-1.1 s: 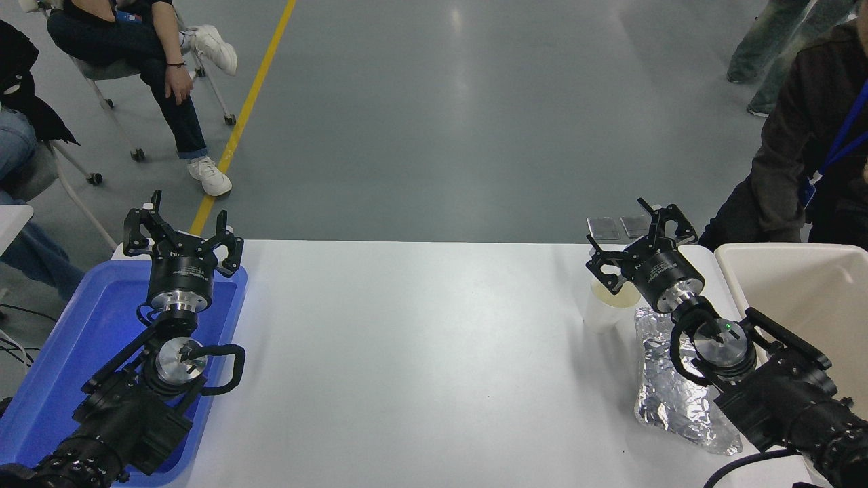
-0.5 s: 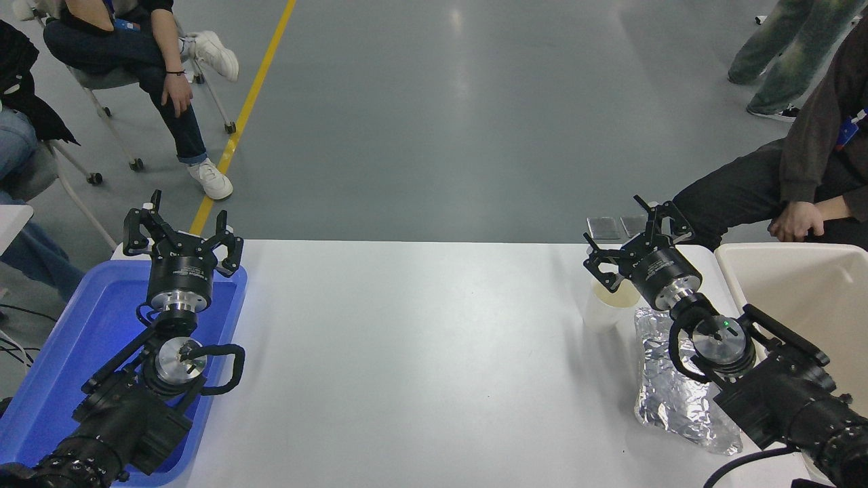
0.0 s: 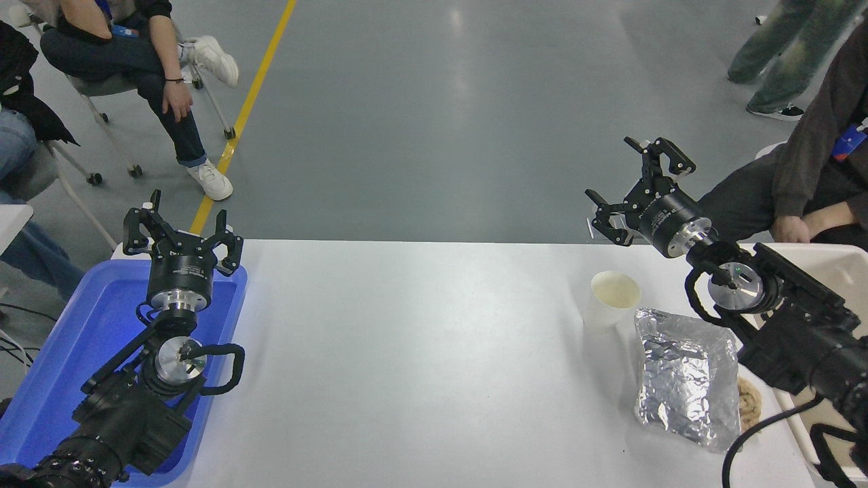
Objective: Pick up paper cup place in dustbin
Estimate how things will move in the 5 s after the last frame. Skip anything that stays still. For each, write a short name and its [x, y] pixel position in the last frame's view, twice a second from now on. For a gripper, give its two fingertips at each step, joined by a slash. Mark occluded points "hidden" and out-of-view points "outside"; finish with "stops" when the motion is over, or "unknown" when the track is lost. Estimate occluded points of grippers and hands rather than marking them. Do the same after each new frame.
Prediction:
white paper cup: [610, 302] [610, 302] [610, 302] [610, 302] [610, 302] [610, 302] [610, 302] [610, 302] [610, 294] [619, 273] [660, 217]
robot's right gripper: [622, 141]/[586, 189] [571, 134]/[586, 184] [597, 223]/[654, 230] [629, 293]/[702, 274] [625, 273]/[696, 253] [615, 259]/[672, 245] [612, 275]/[664, 270] [617, 290]/[656, 290] [635, 294]/[635, 294] [645, 272]/[645, 272] [695, 194]/[695, 194]

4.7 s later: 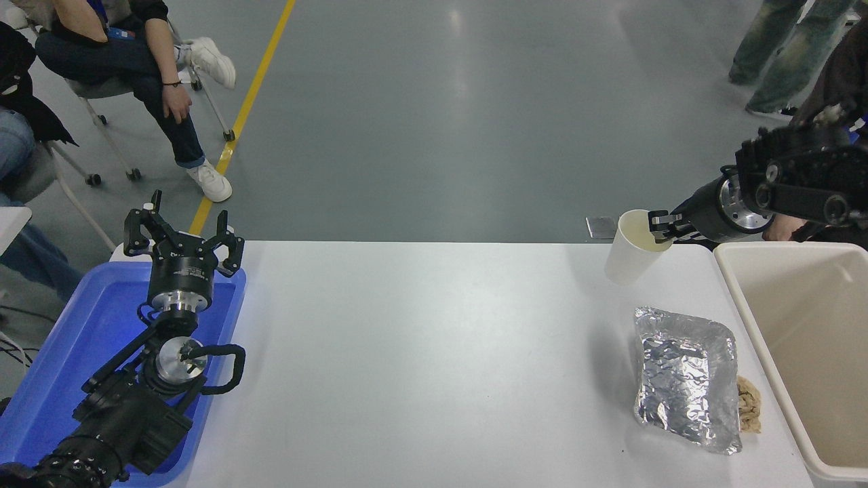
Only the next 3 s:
white paper cup: [636, 247] [679, 193] [794, 176] hidden [845, 335] [826, 355] hidden
robot's right gripper: [665, 235]/[665, 235] [718, 170]/[718, 170] [813, 159]/[813, 159] outside outside [839, 341]/outside [798, 283]/[856, 310]

